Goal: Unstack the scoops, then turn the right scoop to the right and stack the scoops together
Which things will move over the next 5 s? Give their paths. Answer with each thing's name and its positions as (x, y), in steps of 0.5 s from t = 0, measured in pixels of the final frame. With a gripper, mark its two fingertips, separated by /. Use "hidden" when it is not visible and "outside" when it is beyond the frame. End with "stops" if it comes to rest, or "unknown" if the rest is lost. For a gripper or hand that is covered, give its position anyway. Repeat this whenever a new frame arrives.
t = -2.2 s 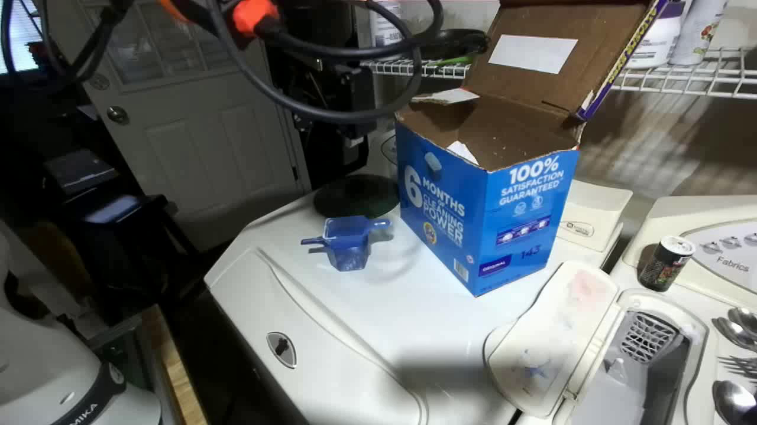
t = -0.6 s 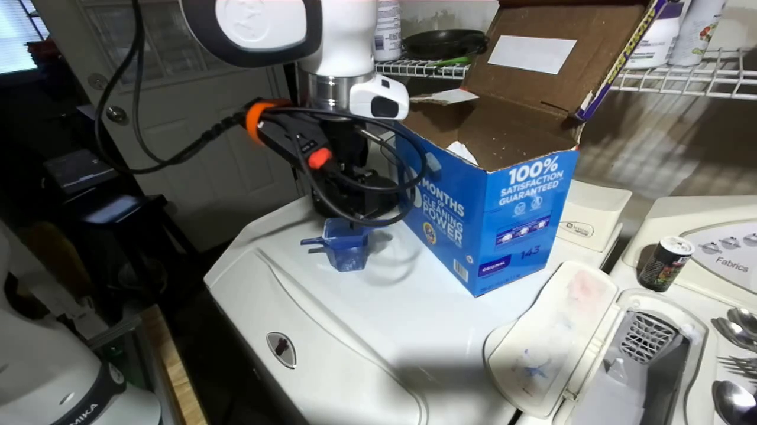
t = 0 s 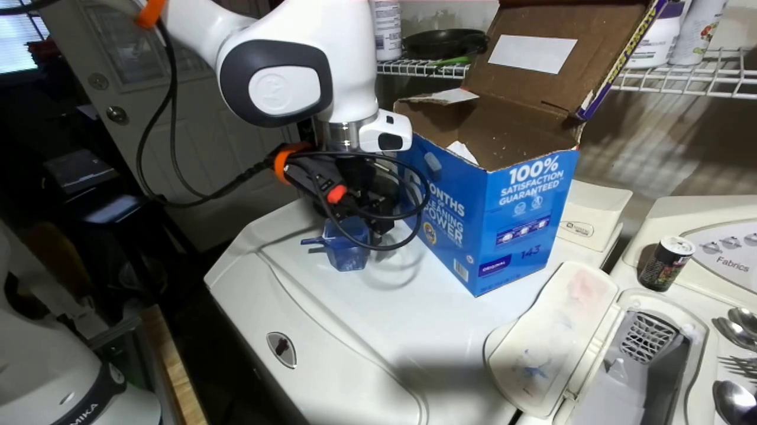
light blue plastic scoop: (351, 236) (350, 237) (349, 239) (347, 240) (347, 240) (347, 240) (349, 237) (351, 234) (351, 228) (347, 217) (343, 210)
gripper: (376, 244)/(344, 221) (366, 252)/(341, 232) (359, 247)/(349, 240) (360, 238)/(360, 237) (367, 238)/(357, 230) (375, 245)/(352, 225) (370, 242)/(361, 234) (370, 234)/(366, 231) (367, 228)/(363, 226) (365, 216)/(362, 213) (356, 211)/(353, 208)

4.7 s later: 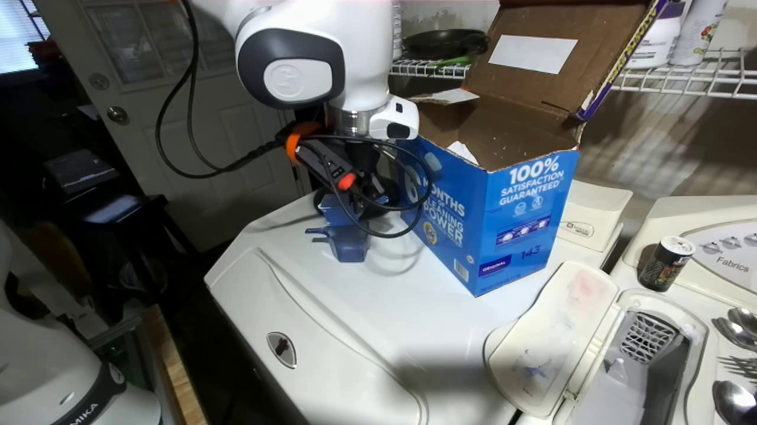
gripper: (359, 212)/(356, 209) (358, 209)/(354, 207) (358, 205)/(355, 203) (354, 216)/(352, 212) (354, 218)/(353, 214) (347, 220)/(347, 216) (346, 223)/(347, 219) (342, 226)/(343, 222) (341, 231)/(342, 227) (342, 233)/(344, 229) (347, 228)/(348, 224)

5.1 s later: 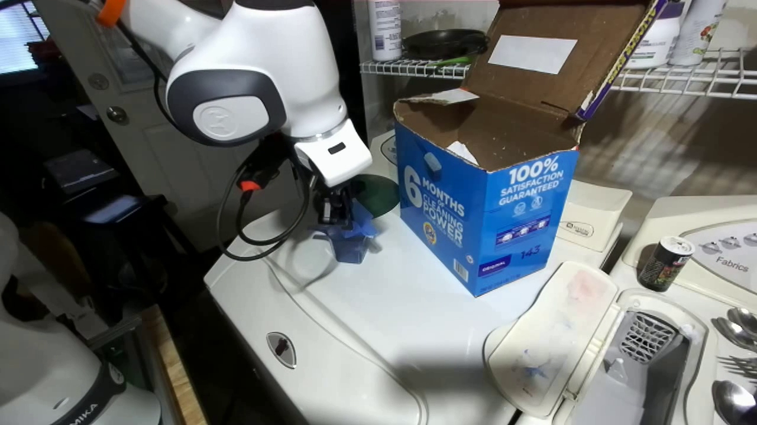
light blue plastic scoop: (356, 222) (355, 226) (360, 227) (366, 226) (372, 225) (370, 222) (357, 218) (352, 212) (349, 205) (355, 195) (364, 211)
dark blue translucent scoop: (345, 241) (348, 242) (352, 242) (355, 242) (360, 240) (361, 237) (352, 236) (349, 238) stops
gripper: (348, 228)/(350, 224) (347, 233)/(348, 229) (346, 233)/(347, 229) (359, 229)/(360, 225) (370, 229)/(370, 225) (374, 227)/(374, 223) (362, 225)/(361, 222) (363, 219)/(360, 217) (359, 203)/(356, 200) (361, 191)/(359, 188) (363, 217)/(363, 213)

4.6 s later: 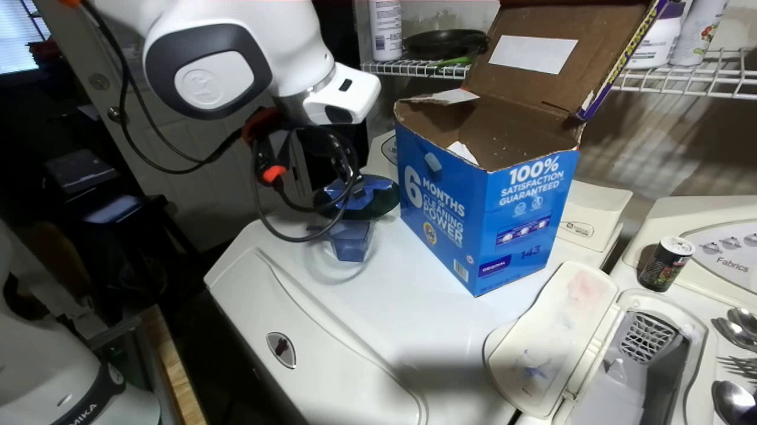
light blue plastic scoop: (356, 192) (366, 216) (376, 240) (380, 263) (382, 279) (383, 290) stops
gripper: (361, 195)/(359, 192) (366, 222)/(366, 218) (370, 250)/(371, 244) (372, 275)/(373, 270) (373, 292)/(375, 287) (369, 307)/(378, 286) (368, 298)/(380, 255) (359, 292)/(357, 249) (376, 291)/(356, 257) (409, 286)/(369, 264) (418, 283)/(371, 269)

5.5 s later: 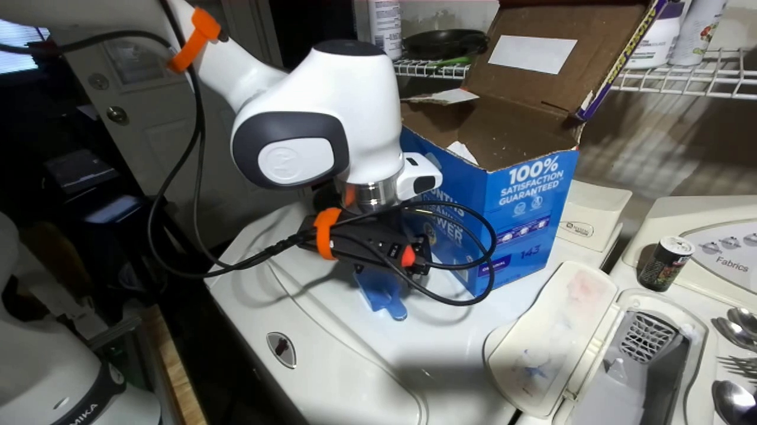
light blue plastic scoop: (382, 290) (382, 290) (378, 289) (373, 286) (366, 276) (361, 268) (360, 259) (353, 237) (337, 222) stops
gripper: (410, 284)/(363, 271) (406, 290)/(368, 281) (409, 287)/(371, 278) (394, 287)/(382, 283) (383, 282)/(381, 281) (374, 278)/(372, 277) (366, 264)/(364, 262) (359, 244)/(358, 242) (340, 226)/(339, 224) stops

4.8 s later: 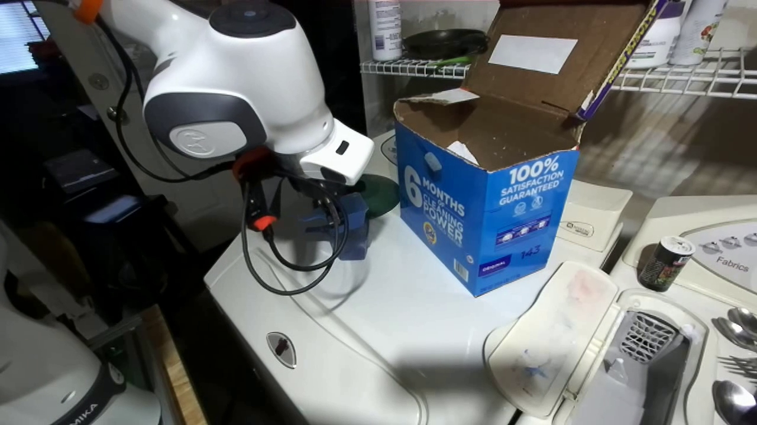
light blue plastic scoop: (338, 216) (338, 217) (340, 219) (342, 220) (346, 223) (352, 218) (352, 217) (350, 221) stops
gripper: (340, 224)/(339, 223) (336, 227)/(336, 225) (336, 229)/(336, 228) (338, 231)/(338, 229) (342, 233)/(342, 231) (350, 225)/(349, 224) (352, 223)/(351, 221) (348, 227)/(348, 225) (348, 233)/(347, 227) (350, 236)/(342, 213) (357, 213)/(341, 184)

